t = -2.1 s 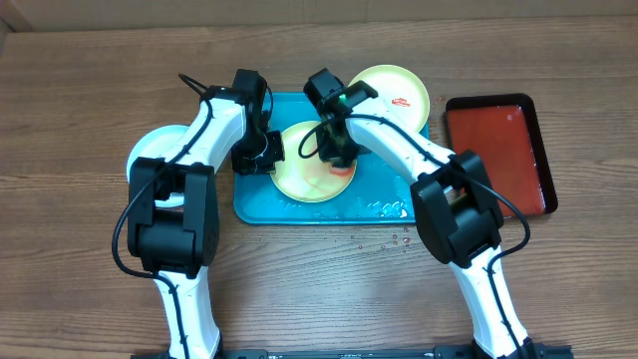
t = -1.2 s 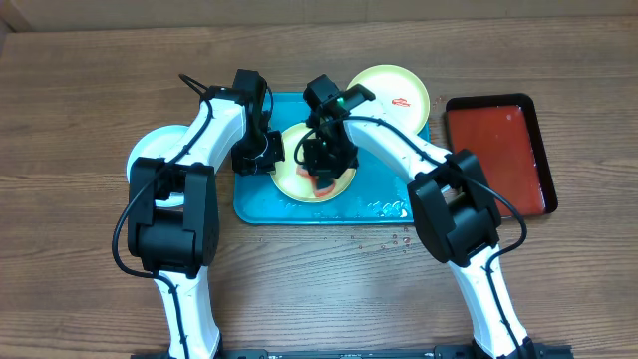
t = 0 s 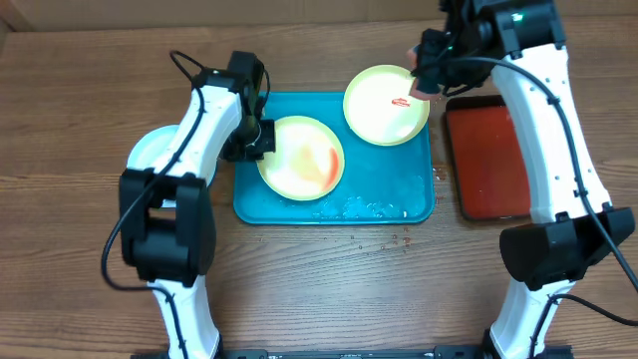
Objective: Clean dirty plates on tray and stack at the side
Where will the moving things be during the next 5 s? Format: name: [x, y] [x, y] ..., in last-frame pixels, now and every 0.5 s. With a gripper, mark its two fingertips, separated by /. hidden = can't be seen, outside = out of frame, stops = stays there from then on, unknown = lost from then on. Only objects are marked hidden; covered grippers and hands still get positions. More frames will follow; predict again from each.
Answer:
yellow plate: [300, 158] [292, 130] [283, 102] [288, 99] [284, 130] [166, 147] [172, 165] stops
robot's left gripper: [258, 159]/[258, 159] [223, 121]/[223, 121] [242, 92]/[242, 92] [249, 82]/[249, 82] [248, 113]/[248, 113] [123, 164]/[123, 164] [126, 196]/[145, 182] [131, 141]/[174, 122] [274, 94]/[318, 91] [339, 104]/[366, 104] [339, 110]/[355, 109]

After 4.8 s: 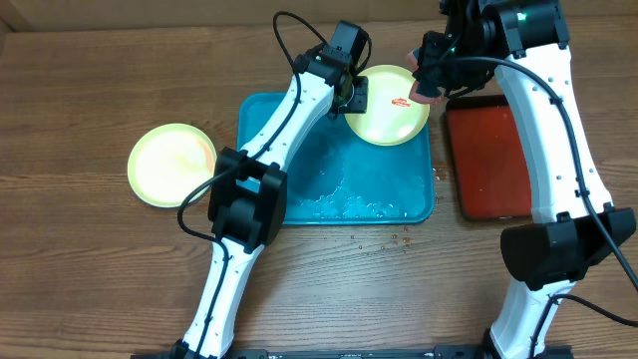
yellow plate: [387, 105] [386, 114] [352, 139] [331, 150] [326, 156] [330, 157] [332, 158] [333, 160] [334, 160] stops
pink and green sponge: [423, 80] [423, 80] [420, 77] [376, 108] [353, 136] [350, 150] [341, 159] [340, 166] [351, 166] [361, 166] [350, 141]
robot's left gripper: [339, 102]/[359, 101] [346, 111]/[349, 111] [306, 144]/[307, 144] [281, 151]/[281, 151] [287, 164]/[287, 164] [292, 166]/[292, 166] [292, 166]/[292, 166] [294, 167]/[294, 167] stops
robot's right gripper: [427, 80]/[427, 80] [427, 80]/[427, 80] [421, 79]/[422, 79] [363, 114]/[363, 114] [356, 135]/[356, 135] [356, 153]/[356, 153] [330, 157]/[330, 157] [373, 154]/[373, 154] [339, 147]/[339, 147] [367, 171]/[367, 171] [350, 139]/[351, 139]

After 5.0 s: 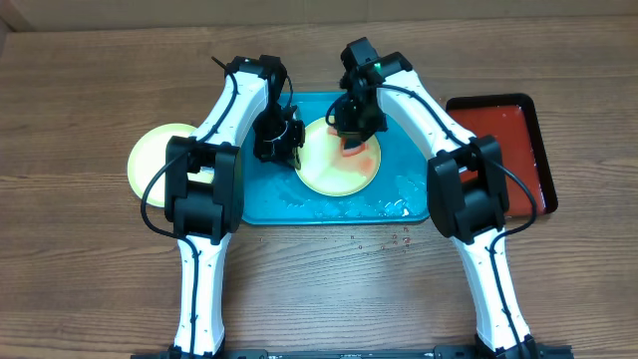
yellow plate: [337, 156] [337, 163] [337, 163] [337, 163] [337, 163] [324, 151] [286, 119] [269, 105] [278, 86] [292, 82] [250, 99]
pink and green sponge: [349, 140] [334, 177] [350, 155] [346, 156] [379, 125] [418, 96] stops
robot's left gripper: [298, 168]/[299, 168] [298, 168]/[298, 168] [298, 168]/[299, 168] [298, 168]/[299, 168] [298, 168]/[299, 168] [282, 148]/[282, 148] [230, 118]/[230, 118] [229, 96]/[229, 96] [254, 80]/[254, 80] [255, 79]/[255, 79] [229, 107]/[229, 107]
robot's right gripper: [347, 140]/[347, 140] [338, 180]/[339, 180] [372, 155]/[373, 155] [340, 157]/[340, 157] [373, 133]/[373, 133] [420, 100]/[420, 100] stops

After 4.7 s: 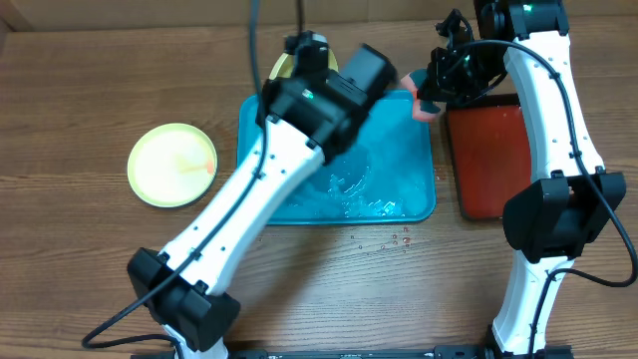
yellow plate: [298, 85] [218, 109] [156, 134] [170, 161] stops
pink and green sponge: [421, 95] [421, 95] [421, 95] [421, 95] [431, 103] [453, 124] [475, 145] [492, 161] stops
robot's left gripper: [263, 94]/[263, 94] [187, 112]/[187, 112] [115, 166]/[116, 166] [137, 190]/[138, 189] [133, 192]/[150, 177] [167, 139]/[194, 130] [207, 124]/[253, 120] stops
robot's right gripper: [422, 100]/[423, 100] [422, 100]/[423, 100] [422, 100]/[423, 100] [422, 101]/[423, 101] [435, 109]/[437, 109] [499, 115]/[499, 115] [499, 157]/[500, 157] [475, 159]/[521, 156] [507, 115]/[571, 110] [531, 188]/[613, 175] [531, 174]/[615, 157]

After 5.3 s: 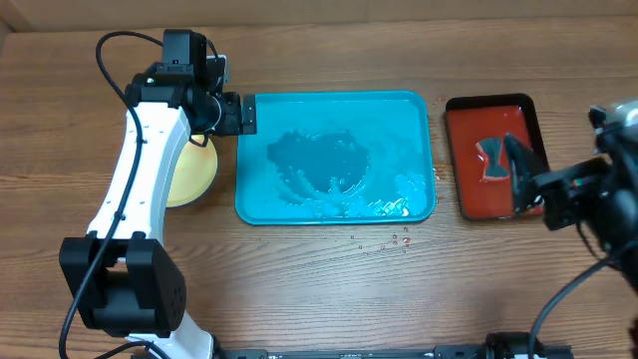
robot's left gripper: [206, 124]/[253, 120] [205, 124]/[253, 120] [205, 124]/[253, 120] [205, 124]/[253, 120] [205, 124]/[253, 120] [205, 124]/[253, 120] [194, 98]/[245, 95] [160, 160]/[217, 158] [165, 201]/[223, 206] [171, 206]/[226, 215] [172, 207]/[227, 215]
robot's right gripper: [500, 141]/[580, 112] [457, 199]/[519, 176] [450, 209]/[507, 191] [457, 206]/[513, 197] stops

